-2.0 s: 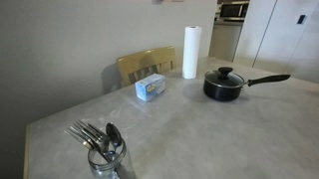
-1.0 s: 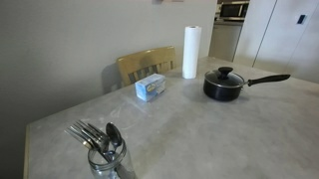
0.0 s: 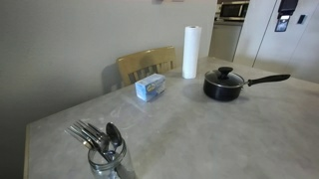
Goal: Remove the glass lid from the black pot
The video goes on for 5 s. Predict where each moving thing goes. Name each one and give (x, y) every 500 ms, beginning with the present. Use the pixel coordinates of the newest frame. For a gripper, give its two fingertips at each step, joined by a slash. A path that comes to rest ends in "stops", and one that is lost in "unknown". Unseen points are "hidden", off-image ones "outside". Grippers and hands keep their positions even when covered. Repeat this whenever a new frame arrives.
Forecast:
gripper: (278, 32)/(280, 32) (258, 51)/(260, 51) (252, 53)/(255, 54) (240, 57)/(248, 58) (229, 58)/(242, 63) (228, 59)/(242, 65) (227, 62)/(240, 69) (224, 68)/(238, 75) (219, 68)/(232, 77) (220, 73)/(228, 78) (222, 71)/(227, 75)

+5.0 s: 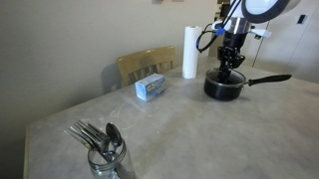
glass lid with black knob: (225, 77) (228, 72) (225, 82) (218, 114) (208, 124) (197, 133) (196, 133) (199, 134) (203, 136) stops
gripper: (222, 71)/(227, 75) (224, 65)/(229, 69) (220, 73)/(226, 77) (212, 101)/(219, 108) (199, 124)/(204, 134) (191, 125)/(195, 135) (191, 121)/(194, 131) (193, 121)/(196, 131) (199, 125)/(202, 134) (201, 123)/(207, 139) (203, 117)/(213, 139)

